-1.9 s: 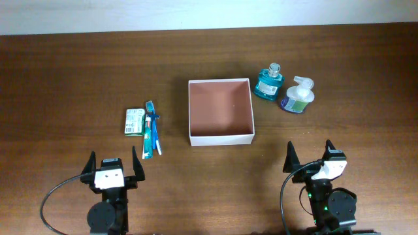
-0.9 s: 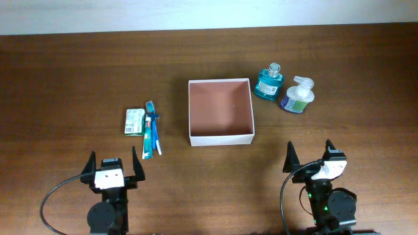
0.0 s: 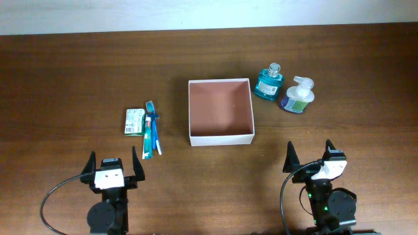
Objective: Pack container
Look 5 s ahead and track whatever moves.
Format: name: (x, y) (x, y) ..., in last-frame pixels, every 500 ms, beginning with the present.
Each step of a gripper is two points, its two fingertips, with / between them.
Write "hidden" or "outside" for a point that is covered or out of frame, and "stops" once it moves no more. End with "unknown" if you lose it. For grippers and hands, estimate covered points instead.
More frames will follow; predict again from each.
robot's right gripper: (290, 143)/(323, 142) (290, 143)/(323, 142) (290, 143)/(323, 142) (290, 143)/(323, 142) (290, 143)/(323, 142) (290, 143)/(323, 142) (305, 132)/(342, 132) (308, 79)/(349, 81) (299, 85)/(328, 85) (293, 88)/(318, 87) (297, 87)/(320, 83)

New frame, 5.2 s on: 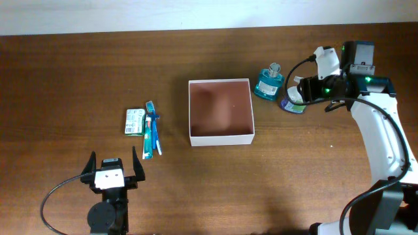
clear soap pump bottle: (298, 96) (298, 96) (299, 96) (305, 96) (311, 99) (305, 108) (263, 107) (243, 99) hidden hidden hidden
robot's right gripper: (297, 89)/(317, 83) (294, 91)/(311, 85) (297, 87)/(308, 82) (299, 84)/(307, 80) (307, 80)/(313, 78) (300, 84)/(306, 83) (247, 78)/(251, 76) (229, 71)/(232, 70) (231, 68)/(235, 67) (232, 72)/(236, 71) (234, 73)/(238, 72)

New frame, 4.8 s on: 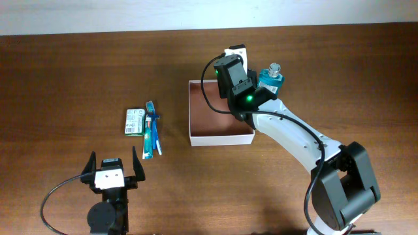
robot's right gripper: (234, 73)/(237, 72) (231, 73)/(244, 72) (233, 73)/(250, 71) (256, 66)/(278, 66) (288, 66)/(305, 69) (273, 67)/(289, 71) (270, 65)/(286, 68) (266, 68)/(285, 69) (264, 71)/(278, 70) (267, 70)/(274, 70) (268, 70)/(273, 69)

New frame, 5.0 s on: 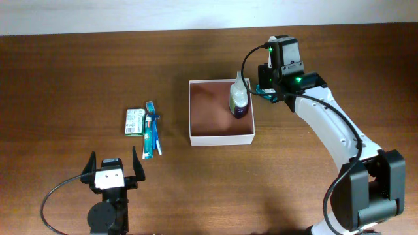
teal mouthwash bottle: (269, 84) (270, 84) (271, 84) (272, 84) (276, 86) (284, 93) (275, 107) (249, 116) (243, 115) (235, 115) (233, 118)
robot's right gripper: (268, 70)/(273, 69) (263, 67)/(277, 65) (271, 66)/(282, 65) (268, 64)/(282, 64) (272, 63)/(278, 63) (289, 69)/(297, 68) (264, 88)/(272, 86) (232, 94)/(239, 91) (225, 93)/(231, 89) (222, 98)/(228, 94) (219, 101)/(224, 97)

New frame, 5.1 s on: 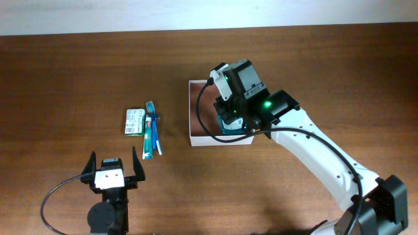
robot's left gripper: (96, 152)/(132, 148) (96, 152)/(132, 148) (96, 152)/(132, 148) (96, 152)/(132, 148) (96, 152)/(132, 148) (96, 152)/(132, 148) (89, 143)/(129, 140) (84, 114)/(128, 117) (115, 100)/(150, 105) (116, 114)/(145, 115) (115, 120)/(140, 117)
robot's right gripper: (219, 101)/(224, 97) (220, 103)/(225, 99) (218, 106)/(230, 97) (217, 106)/(233, 94) (331, 65)/(362, 69) (345, 68)/(382, 79) stops

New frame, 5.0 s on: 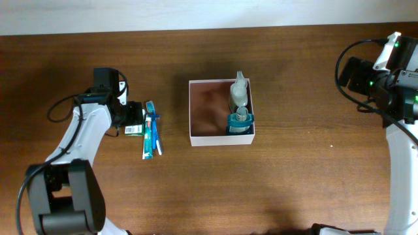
small green and white box: (135, 122) (135, 122) (135, 122) (135, 122) (134, 122) (133, 123) (148, 108) (173, 95) (213, 102) (212, 105) (210, 104)
robot's left gripper: (115, 120)/(140, 117) (119, 118)/(143, 116) (124, 119)/(143, 118) (124, 119)/(142, 118) (125, 121)/(143, 120) (129, 121)/(139, 120) (120, 101)/(131, 101) (172, 91)/(183, 91) (207, 99)/(218, 101) (206, 101)/(217, 102) (202, 100)/(214, 101)

